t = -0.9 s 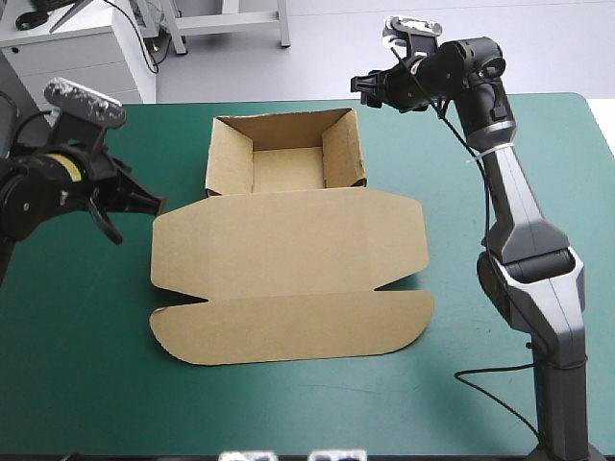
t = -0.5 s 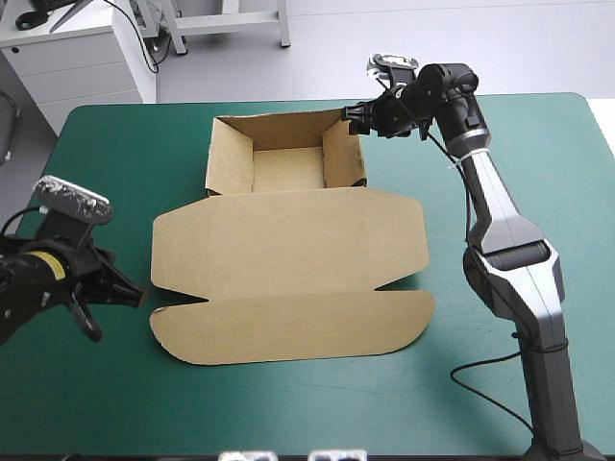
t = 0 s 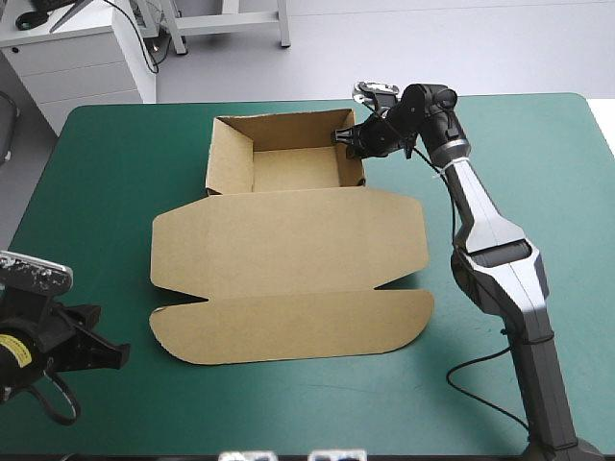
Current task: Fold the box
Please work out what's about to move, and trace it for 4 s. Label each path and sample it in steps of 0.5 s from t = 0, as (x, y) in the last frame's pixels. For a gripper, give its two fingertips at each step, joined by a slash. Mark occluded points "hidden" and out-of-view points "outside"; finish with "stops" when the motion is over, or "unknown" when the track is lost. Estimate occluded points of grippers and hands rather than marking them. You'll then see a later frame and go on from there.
open brown cardboard box: (289, 240) (305, 242) (337, 221) (440, 261) (526, 294) (534, 301) stops
left gripper: (126, 355)/(98, 313) (138, 371)/(114, 330) (140, 375)/(117, 334) (140, 376)/(117, 334) (140, 376)/(117, 334) (140, 376)/(117, 334) (139, 378)/(117, 335) (142, 404)/(121, 356) (146, 431)/(125, 377)
right gripper: (332, 137)/(347, 153) (333, 133)/(341, 140) (361, 110)/(366, 115) (475, 140)/(480, 145) outside outside (590, 175)/(613, 194) (553, 271)/(582, 271) (514, 372)/(548, 351)

